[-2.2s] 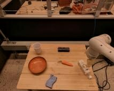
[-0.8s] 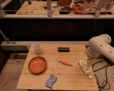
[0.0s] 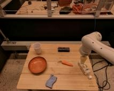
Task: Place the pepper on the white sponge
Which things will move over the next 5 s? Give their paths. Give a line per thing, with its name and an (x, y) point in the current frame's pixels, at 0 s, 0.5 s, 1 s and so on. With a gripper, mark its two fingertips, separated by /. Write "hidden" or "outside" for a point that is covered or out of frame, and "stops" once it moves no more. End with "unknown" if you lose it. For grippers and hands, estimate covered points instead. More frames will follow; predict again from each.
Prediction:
robot's right gripper: (81, 62)/(78, 50) (78, 61)/(75, 50) (75, 61)/(72, 50) (72, 62)/(69, 51) (70, 62)/(67, 52) (68, 64)/(66, 53) (67, 65)/(65, 55) (65, 66)/(64, 56) (65, 67)/(64, 57) (65, 66)/(64, 58) (66, 66)/(64, 58)

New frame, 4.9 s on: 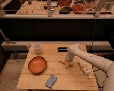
orange toy carrot: (66, 63) (66, 64) (66, 65) (65, 66) (64, 67) (63, 68) (62, 70) (61, 71) (60, 72) (60, 73) (60, 74)
robot's right gripper: (66, 66)/(64, 58) (65, 65)/(64, 61) (65, 63)/(64, 62) (64, 63)/(64, 62) (62, 64)/(62, 63) (61, 66)/(61, 65) (61, 67)/(60, 67) (59, 69)/(59, 68) (58, 70)/(58, 70) (58, 71)/(58, 71) (58, 72)/(58, 71)

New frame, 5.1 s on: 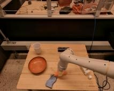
orange toy carrot: (60, 74) (60, 74) (59, 75) (59, 75) (58, 75) (57, 76) (57, 76) (57, 76) (56, 76) (56, 76) (55, 77)
robot's right gripper: (58, 72)/(58, 71) (58, 73)/(57, 72) (57, 73)/(57, 72) (57, 73)/(57, 73) (56, 74)/(56, 73) (56, 74)/(55, 73) (55, 74)/(55, 74) (55, 75)/(54, 74) (54, 75)/(54, 74) (54, 75)/(54, 74) (53, 75)/(53, 74)

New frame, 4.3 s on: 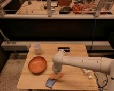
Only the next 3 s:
orange toy carrot: (56, 76) (55, 77) (55, 77) (54, 77) (54, 77) stops
robot's right gripper: (54, 75)/(54, 74) (53, 75)/(53, 74) (53, 75)/(53, 75) (52, 76)/(52, 75) (52, 76)/(52, 75) stops

